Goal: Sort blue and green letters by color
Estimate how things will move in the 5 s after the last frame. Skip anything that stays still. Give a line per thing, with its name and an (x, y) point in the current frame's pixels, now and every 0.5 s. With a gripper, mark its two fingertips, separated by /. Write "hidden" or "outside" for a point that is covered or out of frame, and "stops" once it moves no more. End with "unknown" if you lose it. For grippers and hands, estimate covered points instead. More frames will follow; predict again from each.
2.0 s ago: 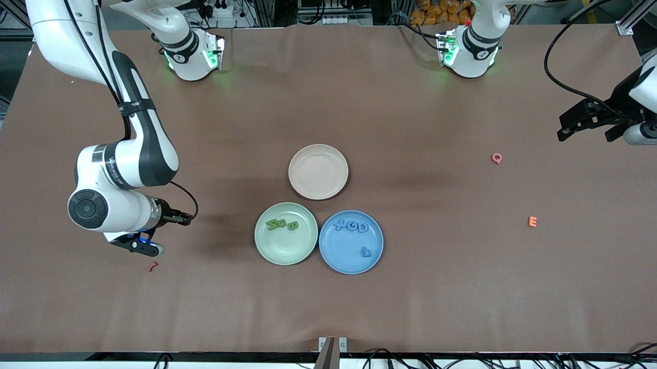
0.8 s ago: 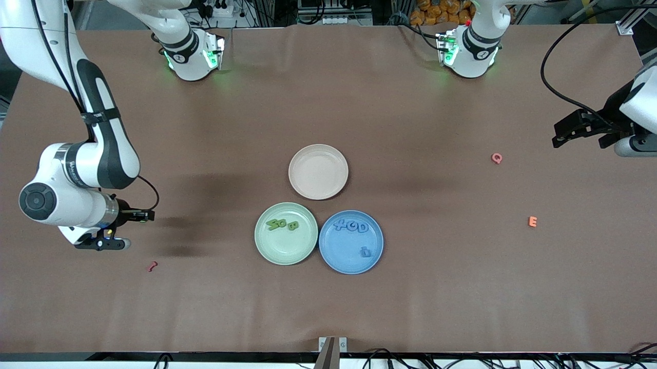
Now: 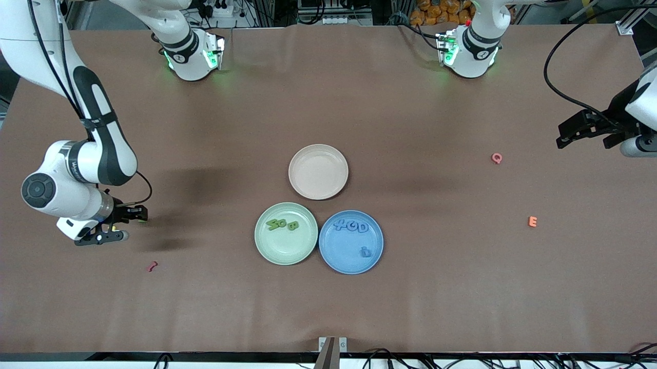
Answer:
robot's left gripper: (560, 145)/(603, 145) (559, 147)/(602, 146) (558, 149)/(601, 148) (559, 150)/(601, 150) (558, 152)/(600, 151) (558, 152)/(601, 152) (558, 153)/(600, 153) (556, 156)/(598, 155) (558, 156)/(601, 156) (566, 160)/(611, 161) (564, 160)/(609, 161)
robot's right gripper: (128, 220)/(145, 218) (129, 218)/(146, 215) (130, 215)/(146, 213) (131, 215)/(146, 213) (133, 216)/(147, 215) (135, 216)/(148, 215) (137, 217)/(148, 216) (139, 218)/(147, 217) (142, 217)/(149, 216) (161, 215)/(169, 215) (195, 216)/(203, 218)

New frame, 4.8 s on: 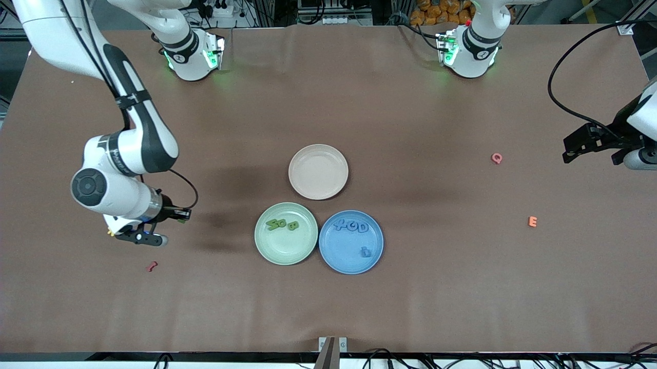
robot's right gripper: (180, 216)/(188, 217) (221, 215)/(229, 218) (264, 213)/(271, 217) (277, 216)/(284, 220) (270, 215)/(290, 227) (249, 211)/(276, 225) (192, 189)/(227, 197) (123, 173)/(163, 175) (53, 156)/(97, 155) (55, 139)/(97, 139) (63, 144)/(104, 144)

